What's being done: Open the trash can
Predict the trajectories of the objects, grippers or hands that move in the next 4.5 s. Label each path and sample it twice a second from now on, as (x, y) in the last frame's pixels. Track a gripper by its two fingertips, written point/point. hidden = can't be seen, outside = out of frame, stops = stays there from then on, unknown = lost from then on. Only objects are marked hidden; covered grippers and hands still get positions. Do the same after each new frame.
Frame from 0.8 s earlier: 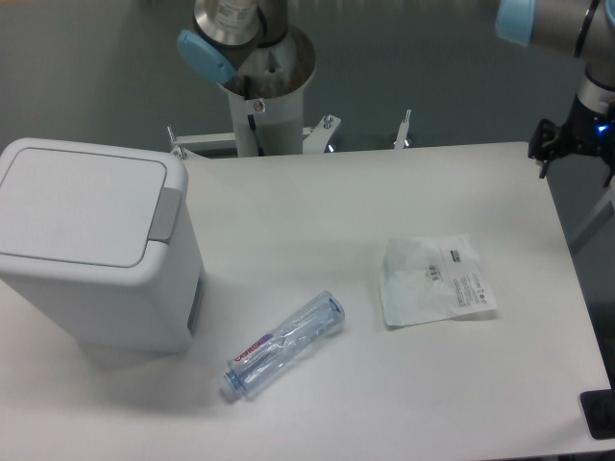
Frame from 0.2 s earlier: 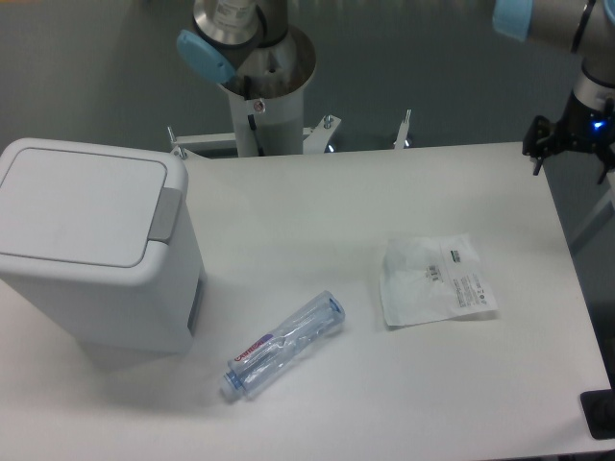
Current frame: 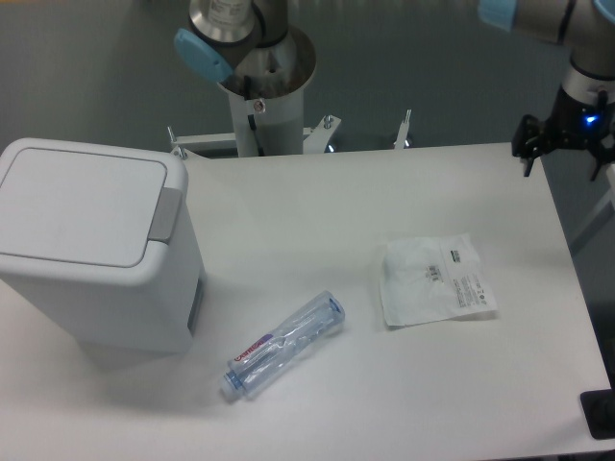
white trash can lid: (79, 206) (79, 206) (79, 206) (79, 206) (79, 206) (79, 206) (79, 206) (61, 197) (34, 183) (13, 173)
gripper: (592, 172)/(529, 169) (567, 169)/(499, 174) (434, 204)/(372, 206) (363, 194)/(300, 192) (285, 217)/(218, 213) (249, 219)/(180, 213) (238, 221)/(171, 214) (239, 224)/(172, 218) (244, 220)/(176, 214) (393, 220)/(326, 223)

